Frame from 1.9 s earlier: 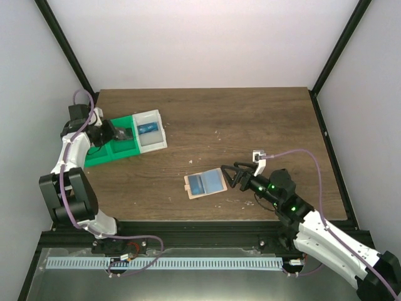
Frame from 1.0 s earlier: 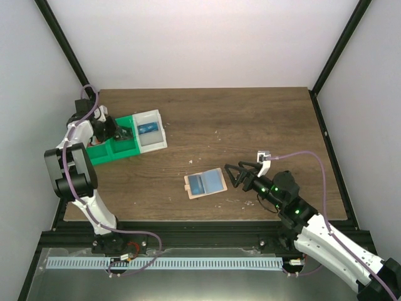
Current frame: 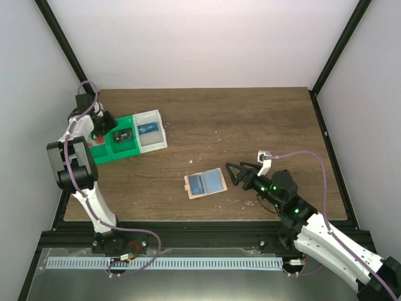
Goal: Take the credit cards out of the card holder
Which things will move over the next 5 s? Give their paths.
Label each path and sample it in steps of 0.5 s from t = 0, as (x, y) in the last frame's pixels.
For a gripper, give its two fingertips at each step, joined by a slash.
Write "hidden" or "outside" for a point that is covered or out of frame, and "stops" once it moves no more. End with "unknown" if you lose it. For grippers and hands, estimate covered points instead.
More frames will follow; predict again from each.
robot's left gripper: (110, 127)/(116, 123) (112, 121)/(125, 112) (126, 126)/(142, 118) (163, 149)/(176, 146) (180, 169)/(191, 166) (182, 172)/(191, 169) (183, 174)/(190, 172) (185, 177)/(192, 174) (189, 177)/(196, 175) (198, 177)/(204, 174) (200, 178)/(206, 175)
robot's right gripper: (227, 164)/(241, 163) (224, 164)/(242, 165) (216, 171)/(232, 169) (217, 177)/(226, 177) (217, 181)/(225, 180) (214, 186)/(217, 186) (213, 189)/(215, 190) stops

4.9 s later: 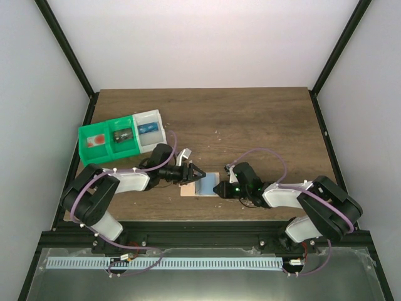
blue VIP card: (199, 184) (203, 183) stops
robot's left gripper: (199, 178)/(205, 175) (199, 178)/(206, 176) (195, 177)/(201, 175) (196, 180)/(200, 178) (197, 181)/(200, 180) stops
robot's right gripper: (213, 190)/(217, 190) (214, 188)/(218, 188) (215, 184)/(218, 185) (210, 182)/(213, 183) (211, 186)/(214, 186) (214, 189)/(217, 190) (214, 189)/(218, 189) (214, 183)/(217, 183) (211, 182)/(214, 182) stops

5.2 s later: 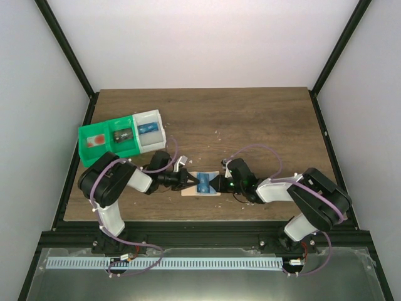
blue VIP card: (203, 183) (203, 184) (204, 184) (202, 184) (200, 183) (198, 180) (196, 174) (199, 176) (203, 181) (205, 180) (205, 167)
robot's left gripper: (199, 182)/(199, 182) (199, 184)/(199, 184) (200, 183)/(200, 183) (198, 183)/(198, 183) (196, 182)/(196, 182) (193, 178)/(193, 178) (192, 173)/(192, 173) (195, 173)/(195, 173) (200, 181)/(200, 181) (200, 175)/(201, 175) (194, 167)/(196, 164)
robot's right gripper: (210, 183)/(213, 183) (208, 185)/(212, 186) (210, 184)/(210, 185) (210, 184)/(210, 184) (212, 185)/(212, 185) (216, 187)/(217, 187) (216, 179)/(221, 179) (210, 172)/(217, 169) (206, 175)/(210, 172) (208, 175)/(208, 174) (212, 158)/(212, 158)

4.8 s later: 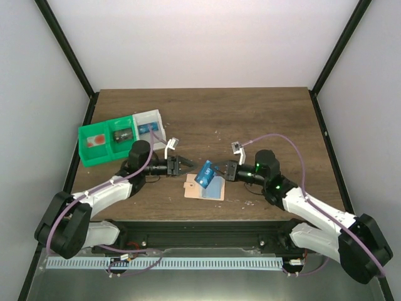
blue VIP card: (206, 174) (204, 156) (202, 150) (198, 146) (182, 136) (157, 128) (143, 123) (143, 125) (145, 127) (147, 128) (148, 129)
robot's left gripper: (195, 167)/(197, 166) (196, 164)/(196, 161) (198, 161)/(198, 161) (193, 159)/(193, 159) (175, 146)/(175, 146) (149, 135)/(149, 135) (143, 128)/(143, 128) (143, 129)/(143, 129) (145, 130)/(145, 130) (143, 127)/(146, 125) (136, 121)/(147, 115)
robot's right gripper: (211, 166)/(211, 166) (212, 148)/(212, 149) (212, 145)/(212, 145) (213, 147)/(216, 152) (218, 157)/(228, 162) (222, 165)/(233, 166) (223, 166)/(236, 166) (222, 165)/(235, 165) (221, 164)/(235, 165) (223, 164)/(236, 166) (225, 165)/(240, 167)

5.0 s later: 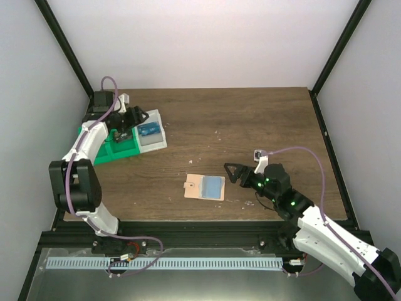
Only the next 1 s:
robot's left gripper: (136, 122)/(148, 115) (146, 128)/(161, 125) (155, 135)/(167, 138)
robot's right gripper: (225, 165)/(240, 167) (231, 154)/(249, 157) (231, 141)/(251, 144)

